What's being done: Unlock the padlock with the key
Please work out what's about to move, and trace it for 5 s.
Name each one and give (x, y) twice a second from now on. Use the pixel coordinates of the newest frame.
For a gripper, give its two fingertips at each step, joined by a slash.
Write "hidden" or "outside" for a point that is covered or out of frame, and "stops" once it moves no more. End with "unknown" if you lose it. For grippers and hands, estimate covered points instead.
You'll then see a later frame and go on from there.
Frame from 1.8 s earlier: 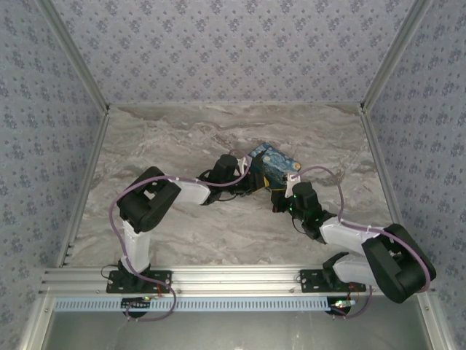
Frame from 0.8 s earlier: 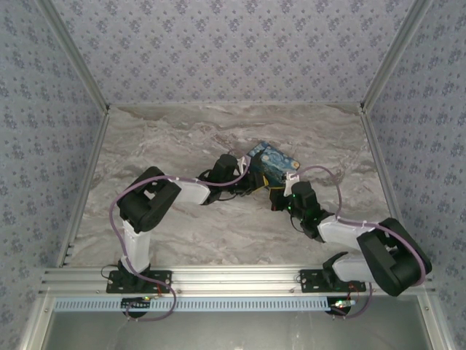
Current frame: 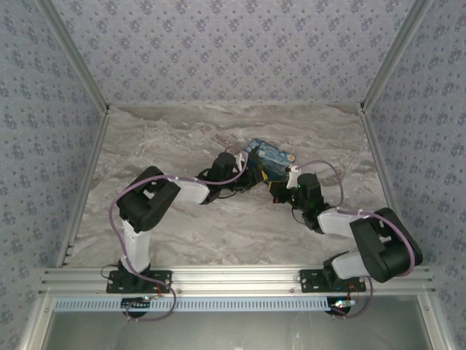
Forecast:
robot's left gripper: (263, 180)/(266, 178) (262, 179)/(265, 177) (262, 179)/(265, 177) (262, 181)/(265, 179) (263, 180)/(266, 178) (265, 191)/(269, 188) (252, 191)/(259, 183) (260, 192)/(265, 185) (264, 189)/(265, 187) stops
robot's right gripper: (270, 183)/(270, 183) (269, 182)/(269, 182) (269, 182)/(269, 182) (267, 184)/(267, 184) (267, 182)/(267, 182) (268, 192)/(269, 192) (268, 190)/(269, 190) (267, 192)/(267, 193) (266, 192)/(267, 193) (270, 190)/(279, 192) (262, 197)/(274, 185)

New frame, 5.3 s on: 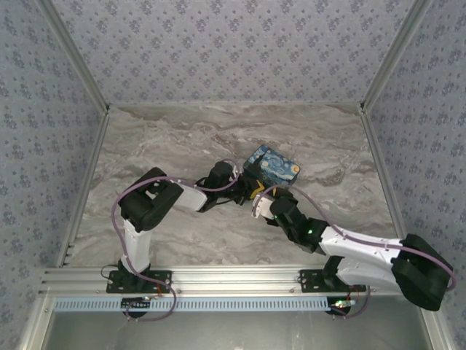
robot's right gripper: (268, 203)/(275, 191) (267, 200)/(271, 190) (266, 195)/(269, 188) (264, 192)/(265, 191) (264, 189)/(264, 188) (267, 190)/(276, 178) (267, 203)/(274, 189) (266, 197)/(271, 188) (267, 194)/(269, 189) (266, 189)/(268, 185) (267, 186)/(267, 186)

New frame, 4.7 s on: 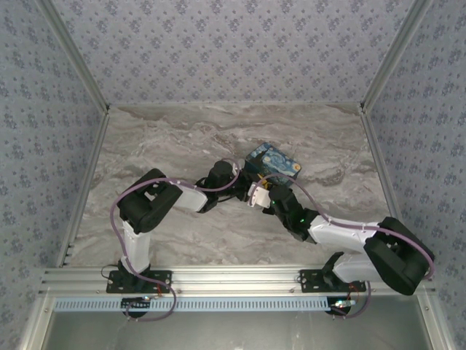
blue Starry Night tin box: (273, 168) (273, 168) (271, 169) (271, 170) (272, 170) (273, 171) (273, 171) (272, 171) (263, 172) (253, 173) (251, 174)
small blue padlock: hidden hidden hidden (263, 190) (266, 190) (267, 192) (267, 193) (267, 193) (262, 195) (256, 197) (254, 198)
small silver key: hidden hidden hidden hidden (270, 198) (269, 199) (266, 201) (266, 201) (261, 202) (255, 204) (253, 204)
robot's left gripper: (264, 183)/(265, 182) (264, 183)/(265, 182) (264, 185)/(264, 183) (247, 192)/(251, 179) (226, 181)/(235, 167) (214, 170)/(227, 157) (223, 156)/(240, 147) (246, 162)/(258, 157) (236, 171)/(246, 167) (218, 179)/(233, 171) (198, 164)/(214, 156)
robot's right gripper: (267, 187)/(267, 186) (267, 186)/(267, 186) (265, 188)/(265, 188) (262, 195)/(262, 194) (271, 199)/(271, 199) (273, 199)/(280, 204) (287, 185)/(302, 198) (283, 171)/(295, 183) (270, 163)/(283, 171) (278, 156)/(291, 161) (255, 191)/(267, 193)

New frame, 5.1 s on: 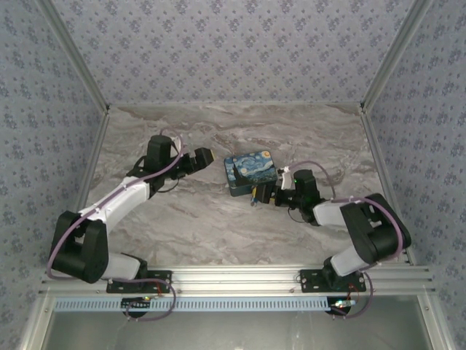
small blue padlock: (254, 198) (252, 198) (250, 197) (249, 197) (248, 196) (247, 196) (246, 195) (246, 194) stops
small silver key: (253, 204) (250, 203) (249, 202) (248, 201) (245, 201) (243, 200) (243, 199) (243, 198) stops
robot's left gripper: (196, 165)/(213, 157) (195, 173)/(211, 164) (196, 175)/(212, 166) (196, 175)/(212, 165) (196, 175)/(212, 165) (196, 175)/(213, 165) (199, 178)/(215, 168) (219, 177)/(234, 168) (223, 179)/(235, 172) stops
robot's right gripper: (253, 192)/(265, 193) (248, 188)/(257, 190) (247, 189)/(253, 190) (247, 189)/(253, 190) (248, 190)/(252, 190) (250, 191)/(251, 191) (250, 192)/(255, 193) (248, 189)/(254, 190) stops

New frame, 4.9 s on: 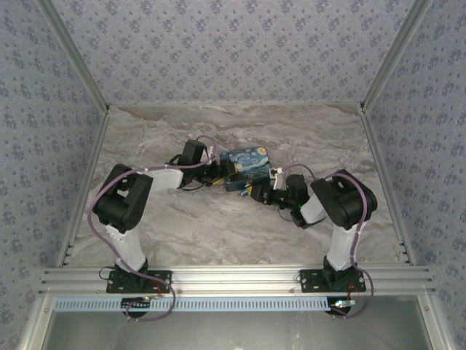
small blue padlock: (245, 192) (244, 191) (243, 190) (244, 190) (245, 190) (253, 189) (259, 197) (263, 217) (267, 229) stops
small silver key: (241, 196) (240, 195) (240, 193) (239, 194) (240, 193) (248, 193) (254, 202) (259, 223) (263, 236) stops
robot's left gripper: (223, 178)/(235, 171) (223, 177)/(235, 171) (224, 176)/(235, 170) (224, 176)/(234, 170) (224, 176)/(234, 170) (223, 176)/(235, 169) (205, 166)/(223, 158) (182, 162)/(202, 155) (176, 164)/(196, 156) (142, 164)/(166, 156) (123, 178)/(149, 170)
robot's right gripper: (248, 189)/(253, 190) (245, 185)/(251, 186) (245, 185)/(249, 185) (248, 185)/(249, 185) (250, 186)/(250, 186) (258, 183)/(258, 183) (263, 185)/(263, 185) (267, 219)/(267, 219) (269, 215)/(278, 217) (304, 181)/(329, 186) (310, 180)/(336, 183)

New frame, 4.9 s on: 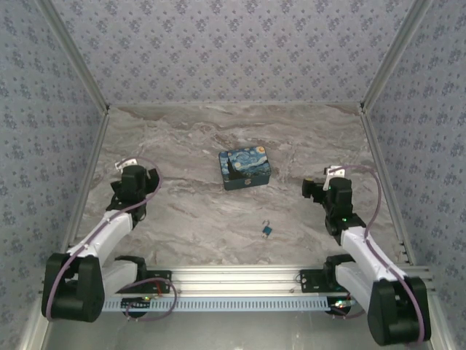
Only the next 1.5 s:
robot's left gripper: (124, 181)/(149, 172) (126, 175)/(152, 170) (134, 174)/(158, 172) (132, 167)/(156, 165)
robot's right gripper: (309, 180)/(336, 182) (309, 173)/(334, 174) (310, 164)/(334, 164) (309, 165)/(334, 166)

